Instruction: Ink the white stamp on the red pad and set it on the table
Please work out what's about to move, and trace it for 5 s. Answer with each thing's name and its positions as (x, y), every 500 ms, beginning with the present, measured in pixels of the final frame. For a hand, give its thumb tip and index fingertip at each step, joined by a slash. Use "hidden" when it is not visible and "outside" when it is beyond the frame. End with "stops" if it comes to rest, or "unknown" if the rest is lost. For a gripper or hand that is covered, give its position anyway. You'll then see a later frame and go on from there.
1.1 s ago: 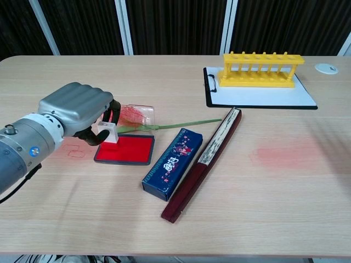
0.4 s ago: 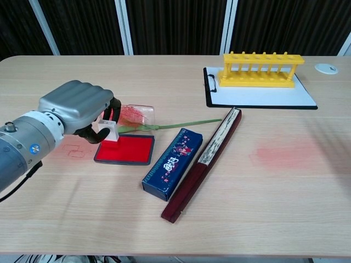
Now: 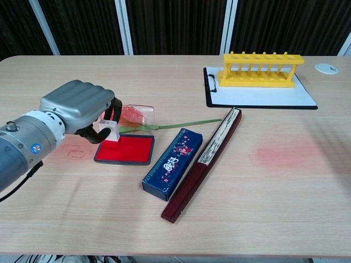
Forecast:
white stamp with red base: (110, 134) (111, 136) (112, 140) (114, 139) (115, 140) (114, 138) (113, 131) (77, 121) (52, 121) (55, 127) (61, 132)
silver robot hand with black fingers: (108, 131)/(115, 122) (110, 133)/(117, 124) (111, 137)/(118, 129) (113, 136)/(121, 128) (114, 137)/(121, 129) (112, 135)/(120, 126) (110, 128)/(118, 119) (73, 119)/(81, 110) (48, 118)/(55, 110) (51, 124)/(57, 116) (57, 130)/(63, 122)

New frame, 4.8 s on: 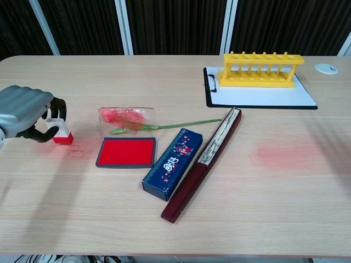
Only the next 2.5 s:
silver robot hand with black fingers: (56, 129)/(62, 121) (59, 132)/(65, 123) (60, 133)/(66, 125) (59, 134)/(66, 124) (55, 143)/(73, 98) outside

